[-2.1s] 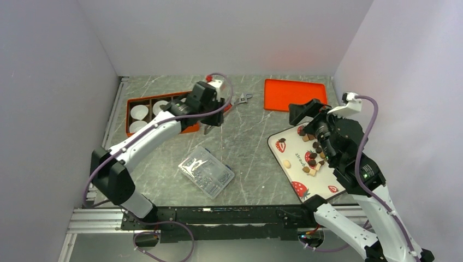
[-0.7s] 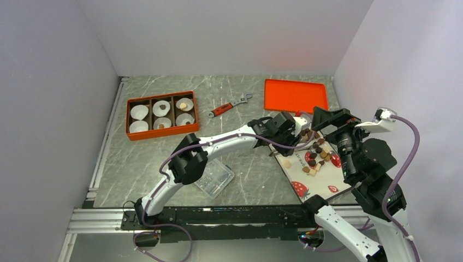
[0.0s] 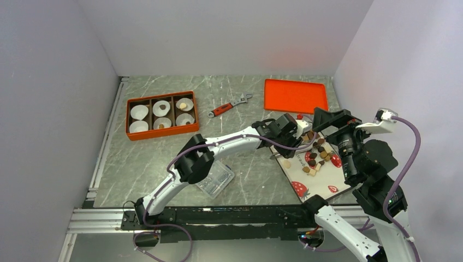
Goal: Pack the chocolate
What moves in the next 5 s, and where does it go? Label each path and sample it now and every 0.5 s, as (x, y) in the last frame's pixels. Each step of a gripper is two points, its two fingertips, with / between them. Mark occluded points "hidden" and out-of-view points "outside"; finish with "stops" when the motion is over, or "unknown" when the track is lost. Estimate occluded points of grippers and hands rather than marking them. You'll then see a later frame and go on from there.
metal tongs: (292, 146) (292, 146) (285, 142) (262, 132) (225, 119) (188, 112) (159, 110) (147, 114) (143, 115) (141, 113) (144, 110)
dark brown chocolate piece: (310, 135) (310, 135) (305, 131) (283, 119) (242, 102) (197, 93) (162, 94) hidden hidden hidden hidden
robot's left gripper: (288, 152)/(293, 157) (288, 153)/(292, 157) (282, 150)/(285, 154) (261, 138)/(265, 141) (220, 119)/(224, 121) (186, 114)/(191, 114) (156, 115)/(162, 114) (143, 121)/(148, 118) (140, 124)/(145, 122) (137, 125)/(146, 121) (138, 118)/(147, 115)
robot's right gripper: (317, 107)/(338, 117) (316, 107)/(338, 117) (316, 107)/(337, 117) (311, 107)/(333, 117) (300, 107)/(323, 115) (291, 107)/(314, 113) (284, 108)/(306, 113) (280, 110)/(302, 114) stops

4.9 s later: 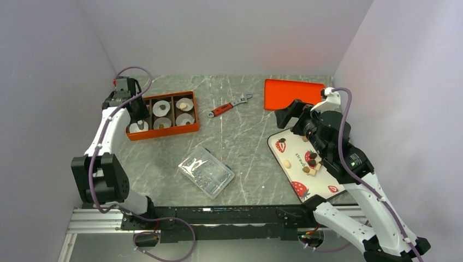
metal tongs: (140, 111) (171, 104) (229, 108) (273, 121) (278, 127) (282, 133) (285, 137) (284, 137) (282, 131) (246, 125) (207, 118)
dark brown chocolate piece: hidden hidden (302, 132) (302, 132) (302, 132) (302, 132) (302, 132) (302, 132) (305, 126) (262, 116) (216, 106)
robot's left gripper: (136, 121)/(146, 117) (167, 109)/(177, 108) (220, 110)/(229, 112) (265, 120)/(273, 125) (276, 135)/(282, 141) (276, 139)/(282, 145) (277, 141)/(282, 147) (278, 141)/(282, 146) (277, 133)/(281, 137) (252, 121)/(256, 125) (208, 113)/(214, 114)
robot's right gripper: (277, 110)/(299, 114) (283, 109)/(305, 114) (299, 107)/(321, 115) (309, 107)/(331, 116) (315, 110)/(337, 120) (317, 111)/(339, 121) (317, 111)/(339, 121) (315, 111)/(337, 121) (315, 111)/(337, 121) (312, 111)/(334, 120) (304, 111)/(326, 119)

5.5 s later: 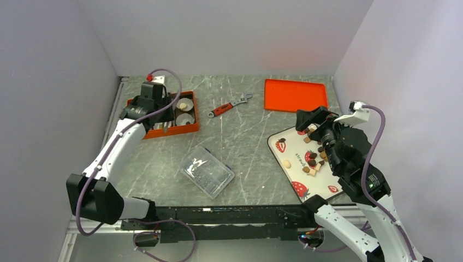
metal tongs: (169, 112) (151, 121) (139, 128) (140, 129) (140, 130) (165, 120) (219, 131) (240, 143) (249, 151) stops
dark brown chocolate piece: (171, 96) hidden hidden hidden hidden hidden (140, 128) (140, 128) (140, 128) (140, 128) hidden
robot's left gripper: (167, 116)/(173, 115) (144, 131)/(150, 128) (136, 138)/(142, 135) (137, 139)/(144, 136) (136, 140)/(146, 136) (158, 121)/(168, 119) (218, 140)/(228, 141) (238, 153)/(249, 153) (240, 158)/(258, 158) (229, 131)/(249, 131) (199, 122)/(217, 121)
robot's right gripper: (298, 110)/(320, 117) (295, 110)/(317, 117) (294, 110)/(316, 117) (294, 111)/(316, 117) (295, 111)/(316, 118) (293, 111)/(315, 118) (287, 110)/(310, 116) (284, 116)/(306, 122) (287, 121)/(309, 127) (275, 105)/(296, 112) (261, 91)/(267, 93)

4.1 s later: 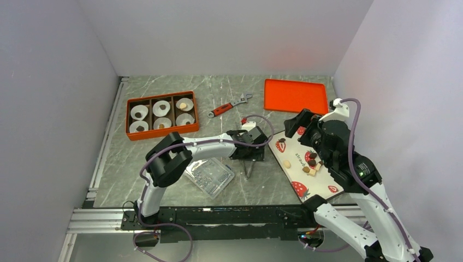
metal tongs: (249, 151) (249, 151) (249, 151) (249, 151) (249, 151) (249, 151) (249, 151) (248, 151) (247, 151) (239, 151) (239, 151)
orange lid: (295, 96) (295, 96) (295, 96) (293, 97) (292, 97) (264, 83) (244, 94) (236, 99) (235, 110) (231, 104) (231, 107)
robot's left gripper: (239, 157)/(259, 158) (216, 120)/(235, 118) (195, 122)/(213, 121) (188, 122)/(204, 120) (187, 119)/(202, 115) (206, 98)/(218, 89) (213, 90)/(222, 80) (213, 93)/(217, 88) (212, 96)/(214, 94) (208, 97)/(209, 96) (206, 99)/(207, 99)
robot's right gripper: (286, 121)/(308, 128) (270, 96)/(286, 102) (260, 94)/(266, 95) (263, 103)/(267, 103) (260, 102)/(260, 102) (246, 81)/(247, 81) (224, 96)/(224, 96) (220, 104)/(220, 104) (215, 111)/(224, 105) (207, 121)/(220, 111) (214, 120)/(220, 115)

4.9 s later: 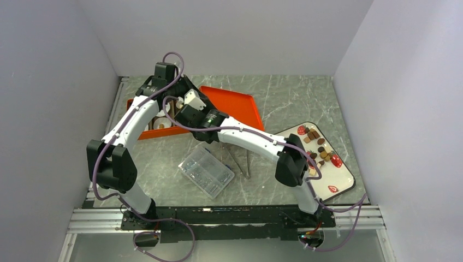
orange lid: (231, 109) (230, 98) (231, 86) (234, 67) (230, 63) (225, 63) (219, 70) (209, 82) (196, 91) (184, 100) (184, 105)
orange box with paper cups: (163, 115) (163, 115) (163, 115) (163, 115) (163, 115) (166, 115) (180, 115) (189, 116) stops
red-handled adjustable wrench: hidden hidden hidden (230, 106) (230, 106) (230, 106) (236, 106) (239, 106) stops
dark brown chocolate piece: hidden hidden (138, 114) (138, 114) (138, 114) (141, 114) (156, 113) hidden hidden hidden hidden
dark brown chocolate piece: hidden hidden (140, 128) (140, 128) (140, 128) (143, 127) (158, 127) (167, 127) (167, 127) (167, 127) hidden
robot's left gripper: (207, 99)/(208, 99) (202, 99)/(209, 92) (170, 75)/(183, 62) (116, 95)/(132, 80) (119, 113)/(132, 99) (127, 116)/(140, 103) (146, 113)/(159, 101) (142, 115)/(154, 101) (135, 109)/(147, 94) (139, 115)/(151, 101) (142, 117)/(153, 103)
robot's right gripper: (214, 121)/(222, 115) (215, 114)/(218, 113) (221, 94)/(224, 93) (227, 75)/(230, 74) (236, 64)/(239, 64) (245, 63)/(246, 64) (239, 68)/(240, 70) (233, 76)/(233, 78) (204, 95)/(205, 97) (205, 96)/(206, 98) (206, 100)/(206, 102)

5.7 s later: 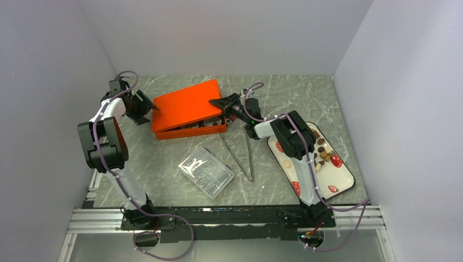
orange lid: (187, 106) (187, 106) (187, 107) (188, 107) (189, 109) (190, 109) (191, 110) (191, 110) (192, 111) (193, 112) (194, 114)
robot's left gripper: (149, 120)/(158, 109) (153, 120)/(160, 111) (154, 118)/(160, 112) (154, 118)/(159, 112) (154, 118)/(159, 113) (155, 117)/(159, 113) (156, 117)/(160, 113) (156, 118)/(160, 114) (157, 119)/(161, 115) (157, 119)/(162, 116) (158, 122)/(162, 118)
robot's right gripper: (209, 101)/(210, 103) (209, 102)/(209, 104) (210, 105)/(211, 107) (211, 107)/(211, 109) (212, 110)/(215, 114) (220, 109)/(223, 114) (226, 110)/(229, 115) (223, 109)/(231, 115) (219, 112)/(229, 117) (222, 116)/(230, 119) (222, 118)/(230, 120)

